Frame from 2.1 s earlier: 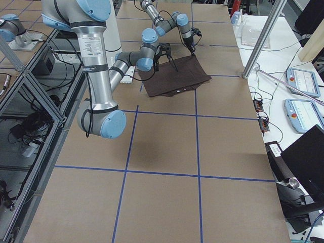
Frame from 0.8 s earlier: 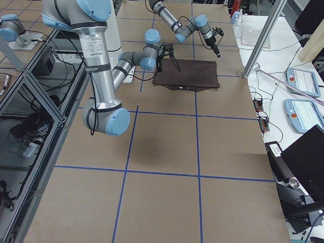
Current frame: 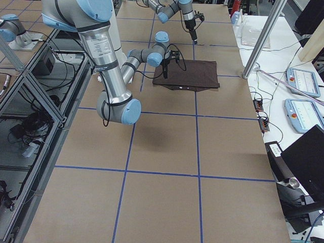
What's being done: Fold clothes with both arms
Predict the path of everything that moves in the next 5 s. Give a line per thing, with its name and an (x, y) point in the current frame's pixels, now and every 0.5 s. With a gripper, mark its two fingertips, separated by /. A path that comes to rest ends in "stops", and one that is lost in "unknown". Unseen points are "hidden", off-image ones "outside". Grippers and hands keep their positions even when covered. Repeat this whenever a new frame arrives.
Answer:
robot's right gripper: (166, 69)/(166, 78) (163, 73)/(163, 81) (159, 78)/(159, 84) (158, 80)/(158, 86) (159, 81)/(160, 88) (160, 84)/(161, 90) (159, 85)/(160, 91) (162, 76)/(164, 83) (162, 79)/(163, 85) (161, 81)/(162, 88) (160, 82)/(162, 89)

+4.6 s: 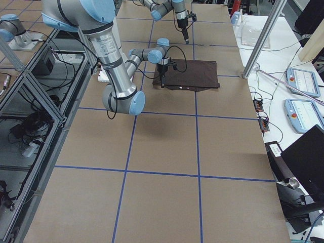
robot's right gripper: (161, 81)/(162, 88) (160, 83)/(162, 89) (161, 84)/(162, 91) (160, 89)/(162, 95) (163, 85)/(164, 92) (163, 79)/(165, 86) (160, 81)/(162, 87) (161, 82)/(163, 88) (162, 84)/(164, 91) (162, 88)/(164, 95) (163, 87)/(164, 94)

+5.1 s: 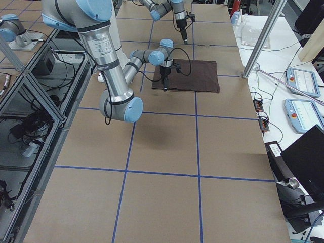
robot's left gripper: (184, 41)/(185, 45) (168, 46)/(172, 50) (157, 53)/(161, 58) (155, 56)/(159, 61) (157, 57)/(161, 61) (157, 58)/(161, 61) (158, 58)/(161, 61) (158, 60)/(160, 61) stops
robot's right gripper: (163, 84)/(165, 91) (164, 71)/(166, 79) (164, 67)/(166, 76) (164, 67)/(165, 76) (164, 67)/(165, 76) (165, 67)/(166, 76) (166, 67)/(166, 76) (167, 67)/(167, 76) (167, 67)/(167, 76) (164, 65)/(161, 74) (162, 71)/(156, 78)

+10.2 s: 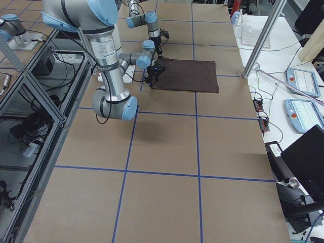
dark brown garment: (185, 75) (185, 75) (185, 75) (185, 75) (184, 75) (181, 74) (174, 72) (175, 72) (179, 72) (183, 73) (186, 74)
robot's left gripper: (160, 58)/(160, 59) (160, 58)/(160, 59) (160, 58)/(160, 59) (160, 58)/(160, 59) (160, 58)/(160, 58) (155, 54)/(155, 54) (145, 48)/(145, 48) (156, 46)/(156, 46) (174, 48)/(174, 48) (178, 50)/(178, 50) (193, 51)/(193, 51)
robot's right gripper: (157, 81)/(151, 86) (157, 81)/(151, 86) (157, 82)/(153, 85) (155, 83)/(155, 84) (156, 82)/(155, 82) (155, 76)/(154, 76) (149, 71)/(149, 71) (158, 69)/(157, 69) (179, 70)/(179, 70) (186, 72)/(186, 72) (194, 72)/(194, 73)

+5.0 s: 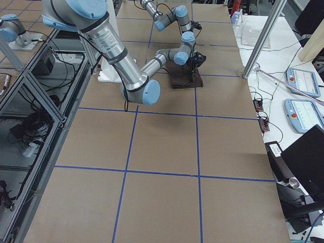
robot's left gripper: (192, 51)/(192, 51) (204, 45)/(207, 48) (200, 40)/(203, 44) (199, 21)/(199, 25) outside/(198, 1) outside outside outside outside stops
robot's right gripper: (194, 72)/(193, 73) (212, 72)/(206, 79) (219, 78)/(214, 88) (219, 103)/(219, 117) (202, 137)/(206, 153) (181, 148)/(184, 165) (177, 145)/(180, 162) (177, 145)/(179, 163) (177, 144)/(178, 162) (174, 146)/(175, 164) (169, 153)/(168, 171)

